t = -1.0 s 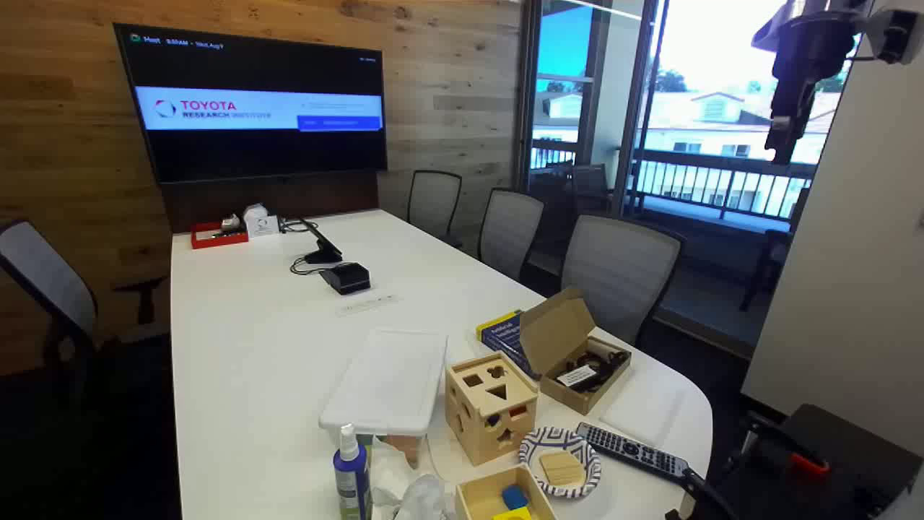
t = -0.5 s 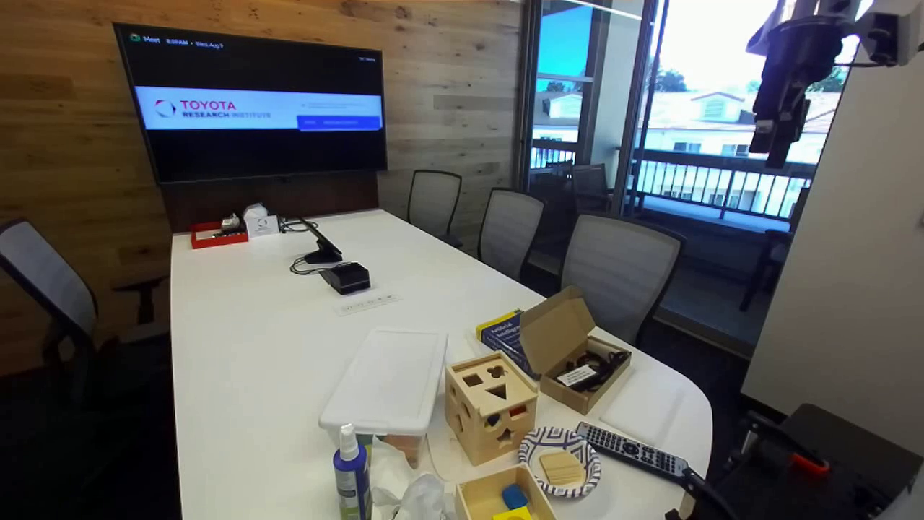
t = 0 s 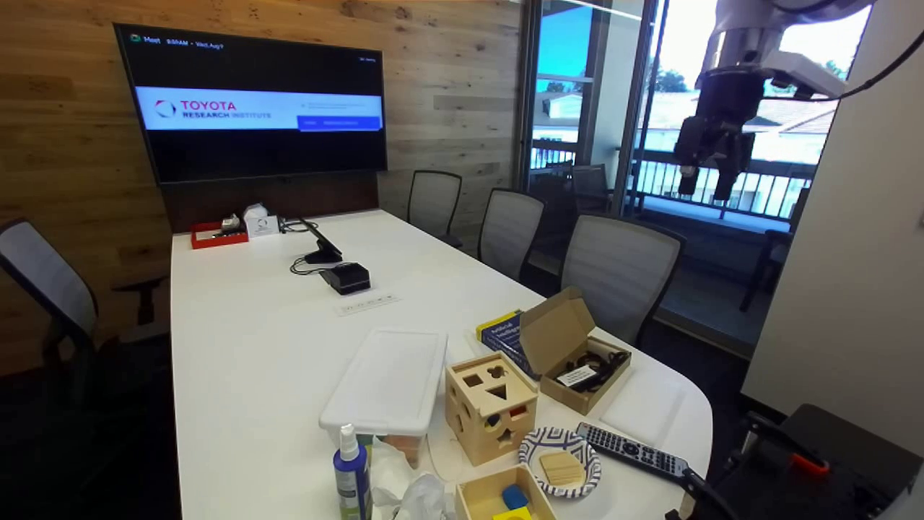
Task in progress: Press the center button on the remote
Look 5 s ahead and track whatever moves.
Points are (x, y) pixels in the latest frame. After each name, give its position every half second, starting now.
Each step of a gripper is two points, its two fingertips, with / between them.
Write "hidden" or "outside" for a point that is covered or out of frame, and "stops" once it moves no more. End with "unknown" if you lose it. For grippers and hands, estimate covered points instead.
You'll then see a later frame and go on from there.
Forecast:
gripper: (716, 200)/(685, 194) (666, 267)/(648, 269) (632, 327)/(632, 327) (634, 372)/(634, 372) (640, 406)/(640, 406) (645, 435)/(644, 435) (632, 432)/(632, 432) (632, 440)/(631, 440) stops

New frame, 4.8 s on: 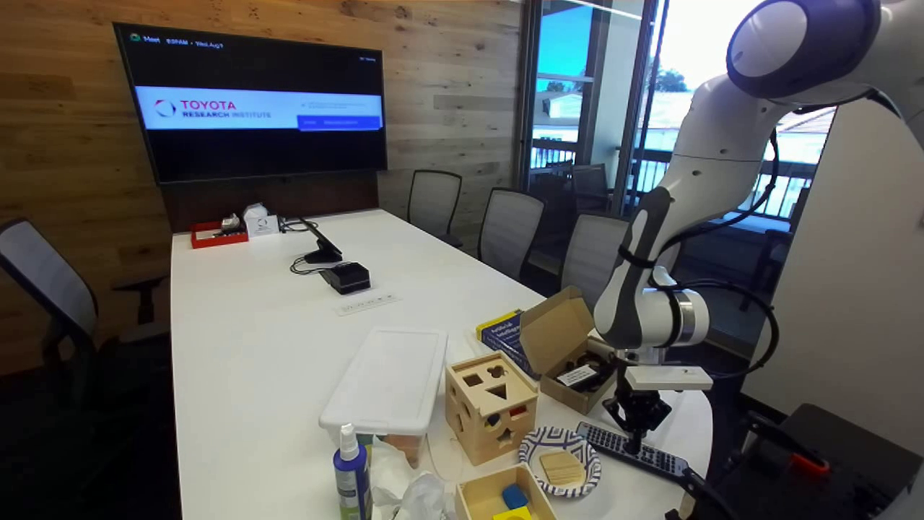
gripper: (635, 448)/(635, 448) (634, 445)/(633, 445) (632, 447)/(632, 447) (629, 451)/(628, 451) (627, 453)/(627, 453) (626, 453)/(625, 453) (626, 452)/(625, 452) (629, 436)/(628, 436) (649, 378)/(635, 380) (652, 314)/(617, 323) (647, 287)/(608, 297)

